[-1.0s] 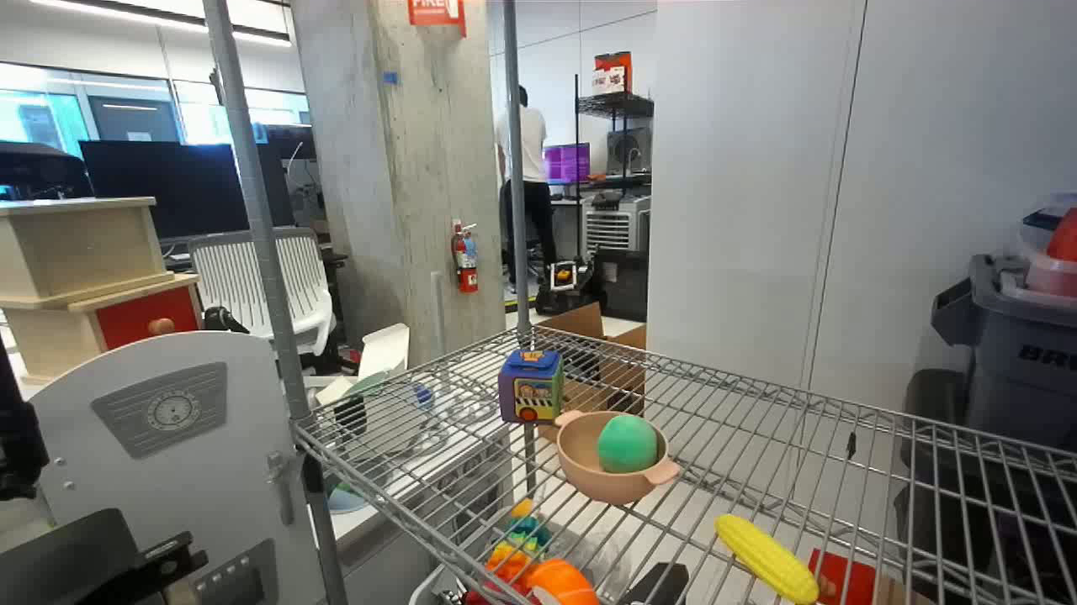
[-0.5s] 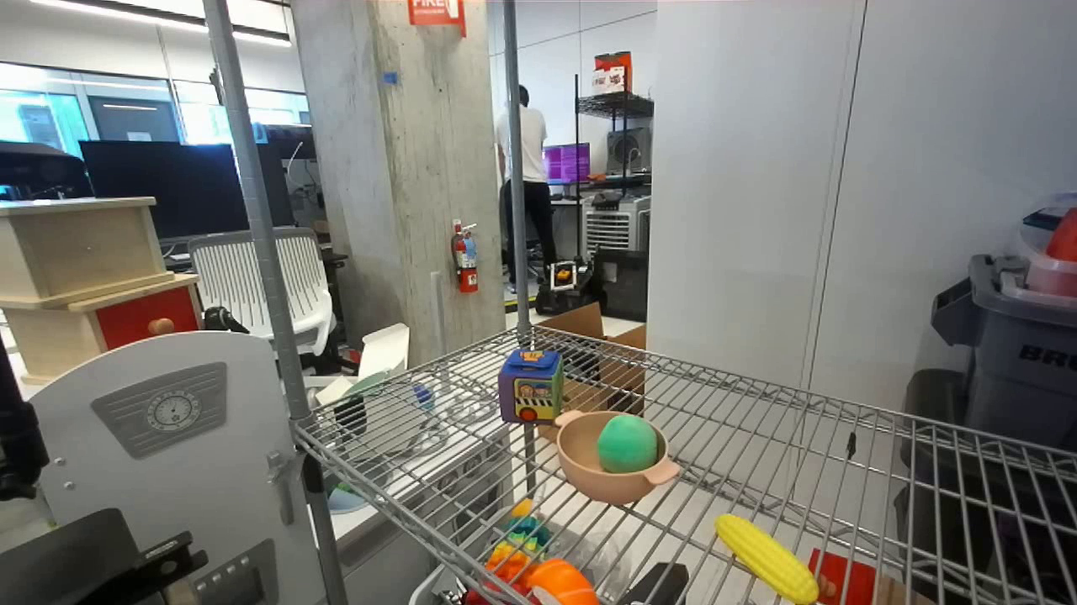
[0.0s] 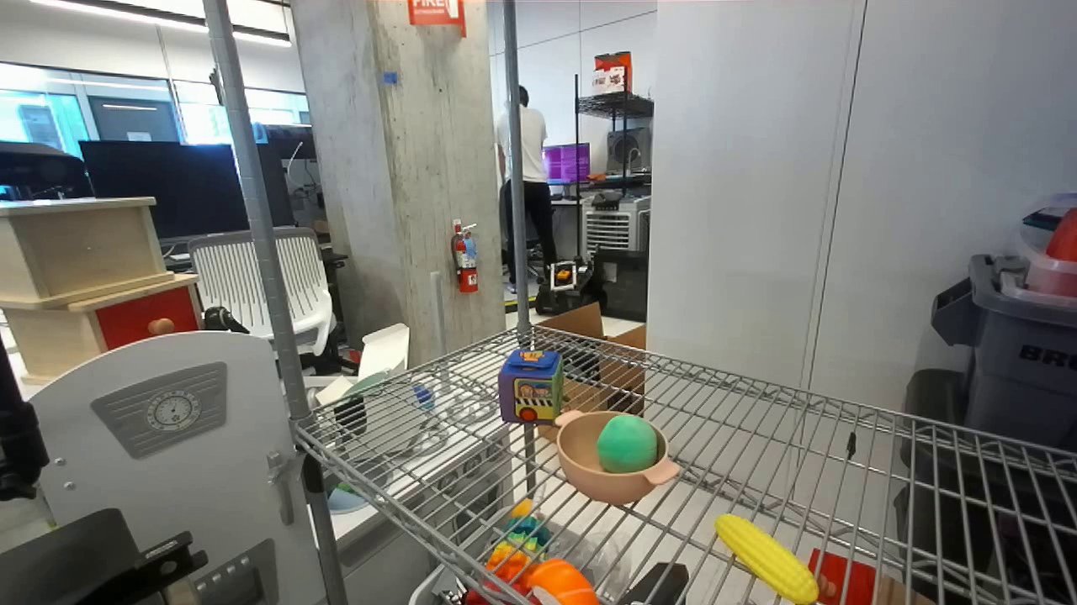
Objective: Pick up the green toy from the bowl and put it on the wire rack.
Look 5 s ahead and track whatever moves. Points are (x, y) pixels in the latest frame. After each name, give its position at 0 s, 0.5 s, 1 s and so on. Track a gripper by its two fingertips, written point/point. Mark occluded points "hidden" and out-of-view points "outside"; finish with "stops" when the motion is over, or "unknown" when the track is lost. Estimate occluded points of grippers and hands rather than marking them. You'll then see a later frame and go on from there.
green plush toy: (626, 445) (626, 445) (626, 445) (626, 445) (626, 445) (626, 445) (627, 447) (631, 445) (637, 423) (704, 370) (742, 397)
gripper: outside (432, 95)/(305, 145) (571, 316)/(477, 288) (642, 370)/(563, 330) (637, 399)/(578, 361) (652, 427)/(601, 391) (655, 465)/(609, 427) (651, 454)/(629, 436) (643, 445)/(633, 437) (712, 367)/(699, 361) (764, 402)/(751, 394)

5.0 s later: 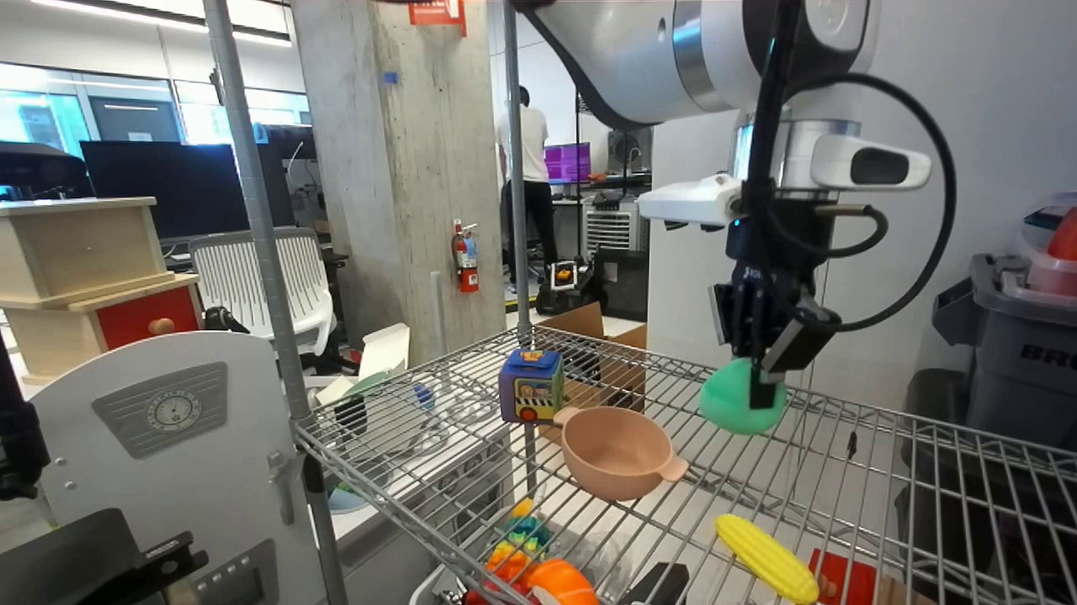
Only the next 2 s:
green plush toy: (742, 397) (735, 423) (745, 444) (744, 494) (744, 494)
gripper: (764, 402)/(751, 394) (732, 452)/(724, 444) (758, 452)/(752, 442) (760, 487)/(748, 460) (763, 478)/(749, 447)

